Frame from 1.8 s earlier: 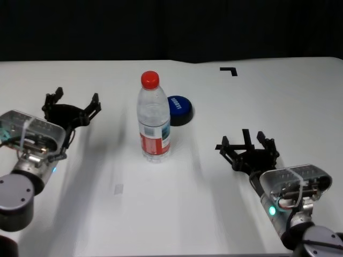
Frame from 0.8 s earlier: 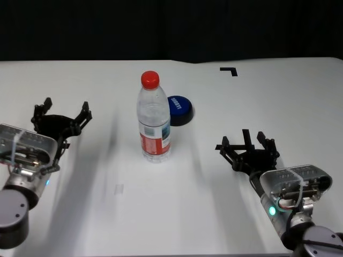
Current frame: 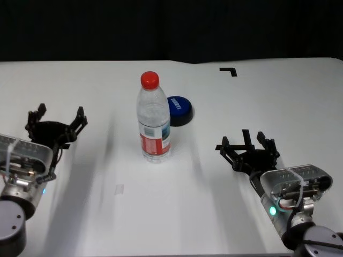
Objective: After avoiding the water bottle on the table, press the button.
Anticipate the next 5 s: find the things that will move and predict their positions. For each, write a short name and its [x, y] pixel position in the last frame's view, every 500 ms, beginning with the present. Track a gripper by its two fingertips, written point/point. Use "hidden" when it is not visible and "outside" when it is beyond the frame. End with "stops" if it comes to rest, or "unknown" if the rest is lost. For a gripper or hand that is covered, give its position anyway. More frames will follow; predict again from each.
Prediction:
robot's left gripper: [31, 96]/[70, 105] [29, 99]/[67, 108] [29, 103]/[67, 111] [29, 106]/[68, 114] [29, 110]/[69, 118] [29, 115]/[69, 122] [32, 117]/[71, 124] [34, 119]/[74, 127] [37, 121]/[76, 129] [42, 122]/[81, 130] [48, 121]/[87, 130]

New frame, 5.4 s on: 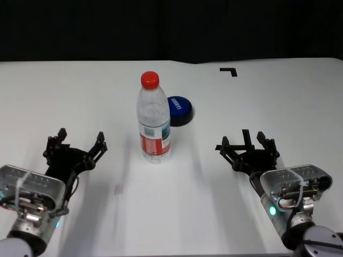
robot's right gripper: [225, 134]/[258, 130] [225, 134]/[258, 130] [225, 134]/[259, 130] [226, 130]/[260, 126] [228, 121]/[262, 117] [228, 112]/[262, 107] [227, 103]/[260, 97] [224, 97]/[257, 90] [216, 93]/[248, 86] [207, 95]/[238, 87] [202, 96]/[232, 86]

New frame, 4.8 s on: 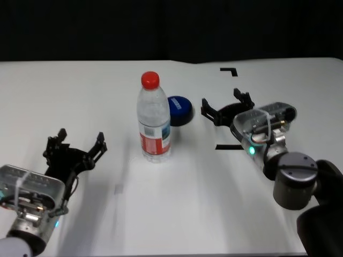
robot's right gripper: [204, 96]/[234, 87] [200, 94]/[229, 84] [196, 90]/[225, 80] [193, 86]/[222, 76] [191, 83]/[219, 73] [188, 82]/[216, 72] [186, 83]/[213, 73] [184, 84]/[211, 73] [180, 85]/[207, 74] [178, 88]/[205, 76] [177, 91]/[204, 80]

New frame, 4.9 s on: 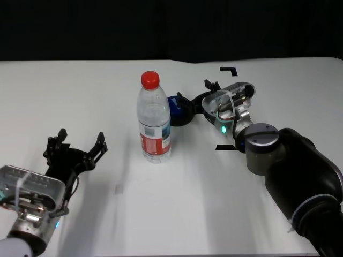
robot's right gripper: [177, 90]/[204, 79] [176, 95]/[202, 83] [176, 98]/[202, 87] [177, 96]/[203, 85] [180, 85]/[207, 74] [185, 78]/[214, 69] [191, 79]/[221, 70] [197, 84]/[227, 75] [202, 88]/[232, 79] [203, 91]/[234, 83] [206, 97]/[238, 89]

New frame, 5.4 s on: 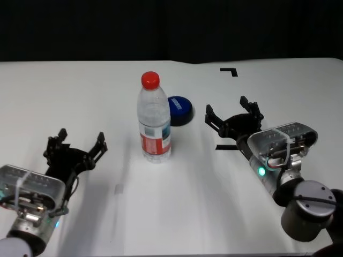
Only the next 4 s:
robot's right gripper: [209, 103]/[241, 95] [212, 110]/[245, 103] [212, 115]/[245, 107] [207, 118]/[239, 107] [201, 122]/[233, 110] stops

